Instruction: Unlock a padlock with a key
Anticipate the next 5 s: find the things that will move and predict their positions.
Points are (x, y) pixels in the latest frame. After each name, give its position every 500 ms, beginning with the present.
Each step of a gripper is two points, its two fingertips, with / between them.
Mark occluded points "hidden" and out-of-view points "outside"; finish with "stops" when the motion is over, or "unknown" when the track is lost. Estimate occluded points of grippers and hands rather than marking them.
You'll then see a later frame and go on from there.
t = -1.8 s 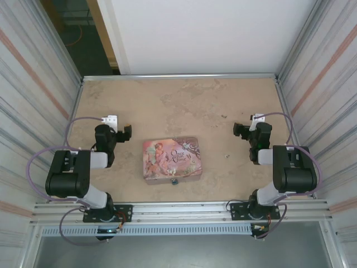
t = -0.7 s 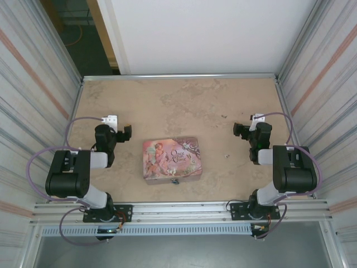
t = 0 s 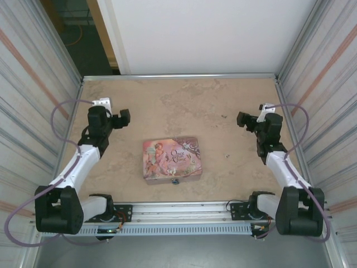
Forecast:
pink illustrated box: (172, 160) (172, 160) (172, 160) (176, 158) (178, 147) (181, 136) (184, 126) stops
small blue padlock: (175, 181) (172, 181) (175, 181) (175, 180) (176, 167) (178, 155) (179, 142) stops
robot's left gripper: (105, 113)/(125, 110) (128, 142)/(143, 136) (140, 163)/(156, 157) (149, 162)/(165, 156) (154, 140)/(170, 135) (160, 122)/(175, 117) (159, 115)/(173, 110) (148, 119)/(163, 116) (138, 125)/(154, 120) stops
robot's right gripper: (244, 111)/(264, 115) (218, 130)/(233, 133) (197, 152)/(212, 155) (189, 154)/(202, 157) (191, 142)/(204, 146) (194, 129)/(207, 134) (202, 123)/(217, 127) (221, 139)/(235, 136) (224, 151)/(232, 148) (224, 156)/(230, 153) (226, 156)/(230, 155)

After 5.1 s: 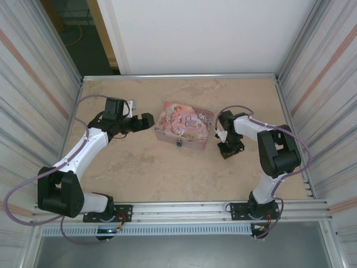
small metal key: hidden hidden hidden hidden (185, 126) (183, 126) (182, 125) (184, 122) (179, 122) (176, 121) (176, 121)
robot's left gripper: (137, 125)/(153, 121) (136, 126)/(152, 121) (136, 119)/(151, 116) (160, 117)/(169, 117) (175, 118)/(181, 118) (180, 119)/(184, 119) (182, 119)/(182, 119) (178, 114)/(178, 114) stops
robot's right gripper: (227, 156)/(230, 155) (229, 155)/(229, 155) (227, 140)/(227, 140) (208, 126)/(208, 126) (189, 122)/(189, 122) (184, 124)/(184, 124) (183, 122)/(183, 122) (188, 118)/(191, 118) (179, 121)/(181, 119) (176, 119)/(177, 119) (178, 119)/(178, 119)

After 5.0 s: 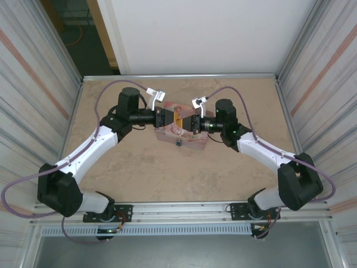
small blue padlock: (179, 142) (179, 142) (178, 141) (175, 138) (173, 137) (174, 137) (173, 137) (173, 136) hidden hidden hidden
small metal key: (176, 121) (187, 125) (192, 128) (189, 128) (187, 128) (187, 129) (187, 129) (187, 129) (187, 129) (187, 129) (189, 133)
robot's left gripper: (176, 115)/(178, 116) (163, 124)/(170, 125) (165, 141)/(172, 139) (164, 131)/(170, 128) (160, 127)/(167, 125) (161, 138)/(169, 139) (169, 140)/(176, 143) (171, 135)/(178, 139) (172, 135)/(178, 138) (174, 135)/(179, 138) (176, 137)/(180, 138)
robot's right gripper: (178, 119)/(178, 119) (192, 123)/(192, 123) (195, 126)/(195, 126) (193, 127)/(193, 127) (189, 126)/(189, 126) stops

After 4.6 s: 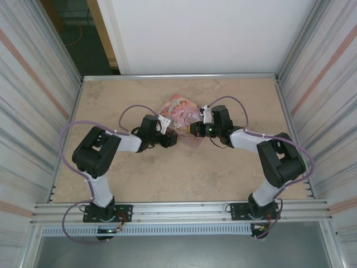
small metal key: (187, 129) (189, 134) (191, 140) (192, 144) (188, 144) (184, 145) (184, 143) (184, 141) (184, 141) stops
robot's right gripper: (189, 127)/(189, 127) (190, 127)/(190, 127) (196, 129)/(196, 129) (195, 146)/(195, 146) (189, 148)/(189, 148) (186, 143)/(186, 143) (188, 139)/(188, 139) (186, 140)/(186, 140) (186, 140)/(186, 140) stops

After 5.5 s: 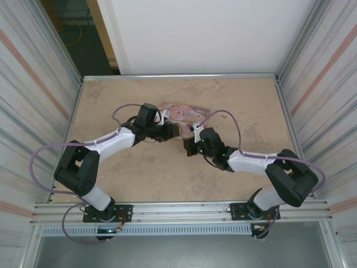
robot's left gripper: (179, 134)/(182, 133) (179, 135)/(182, 133) (180, 134)/(182, 133) (180, 134)/(182, 133) (178, 133)/(181, 131) (181, 133)/(184, 132) (184, 138)/(187, 136) (177, 139)/(183, 135) (165, 140)/(171, 136) (168, 142)/(171, 137) (170, 143)/(173, 137)
robot's right gripper: (184, 138)/(184, 138) (184, 138)/(184, 137) (183, 137)/(183, 137) (182, 136)/(182, 136) (180, 133)/(180, 133) (183, 134)/(183, 134) (187, 139)/(187, 139) (187, 141)/(187, 141) (186, 142)/(186, 142) (182, 143)/(182, 143) (179, 143)/(179, 143)

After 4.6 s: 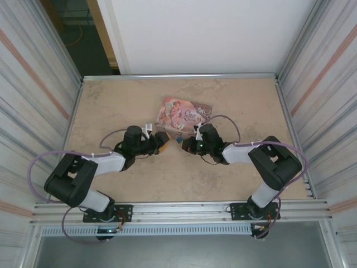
pink illustrated box: (184, 119) (183, 119) (182, 119) (182, 119) (182, 118) (182, 119) (181, 121) (180, 124) stops
small blue padlock: (179, 139) (178, 139) (177, 139) (177, 140) (176, 141) (176, 141) (175, 141) (173, 141) stops
robot's left gripper: (168, 143)/(172, 137) (170, 143)/(173, 137) (173, 143)/(175, 137) (176, 141)/(178, 136) (178, 140)/(179, 136) (179, 138)/(179, 136) (177, 139)/(177, 138) (173, 140)/(173, 139) stops
robot's right gripper: (181, 143)/(181, 143) (179, 143)/(179, 143) (179, 143)/(179, 143) (179, 143)/(179, 143) (178, 142)/(178, 142) (178, 141)/(179, 142) (184, 139)/(190, 141) (194, 133)/(210, 132) (194, 146)/(209, 132) (189, 151)/(196, 137) (181, 147)/(184, 139)

